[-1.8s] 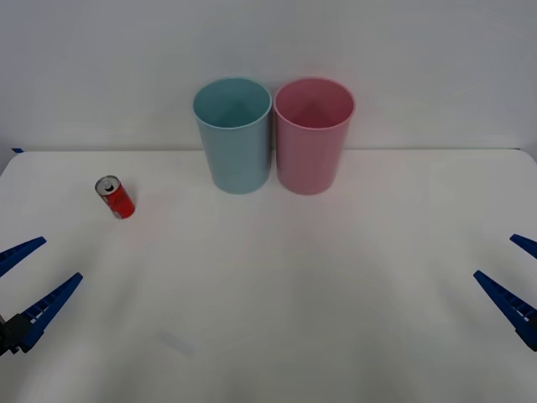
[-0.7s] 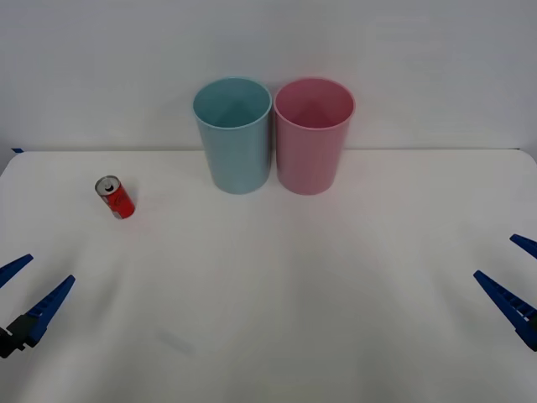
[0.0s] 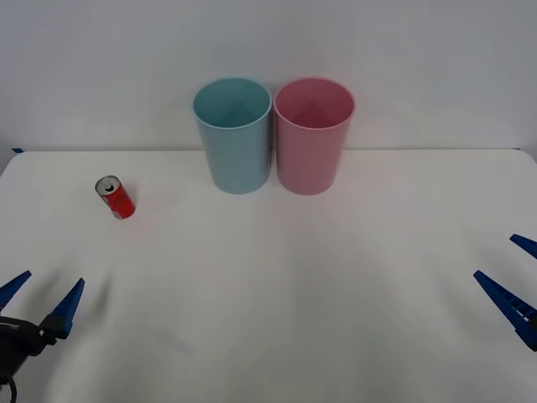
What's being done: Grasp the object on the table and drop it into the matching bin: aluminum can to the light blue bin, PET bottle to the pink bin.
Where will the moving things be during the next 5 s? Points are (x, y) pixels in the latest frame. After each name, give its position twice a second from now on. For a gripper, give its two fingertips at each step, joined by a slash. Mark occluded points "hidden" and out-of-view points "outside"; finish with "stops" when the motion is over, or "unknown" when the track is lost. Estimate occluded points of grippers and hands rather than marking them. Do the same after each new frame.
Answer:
red aluminum soda can: (115, 197) (115, 197) (115, 197) (115, 197) (115, 197) (115, 197) (117, 197) (113, 197) (100, 197) (88, 196) (72, 170)
robot's left gripper: (79, 282)/(30, 275) (105, 257)/(58, 253) (119, 235)/(75, 231) (126, 218)/(83, 215) (133, 205)/(92, 203) (139, 193)/(98, 191) (135, 190)/(109, 189) (126, 191)/(124, 191) (116, 194)/(114, 194) (97, 187)/(94, 187) (83, 157)/(80, 157)

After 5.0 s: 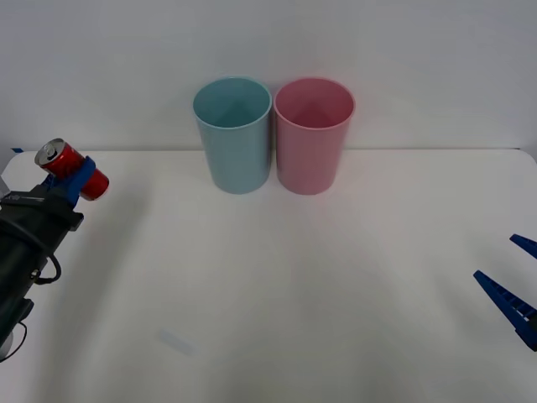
red aluminum soda can: (72, 170) (73, 128) (106, 86) (142, 75) (178, 63) (212, 52) hidden hidden hidden hidden hidden
robot's left gripper: (83, 157)/(80, 157) (84, 113)/(82, 113) (121, 76)/(119, 75) (173, 53)/(170, 53) (214, 43)/(211, 42) (227, 46)/(218, 43) (242, 52)/(201, 41) (222, 58)/(182, 48) (174, 80)/(133, 69) (95, 127)/(56, 111) (29, 193)/outside

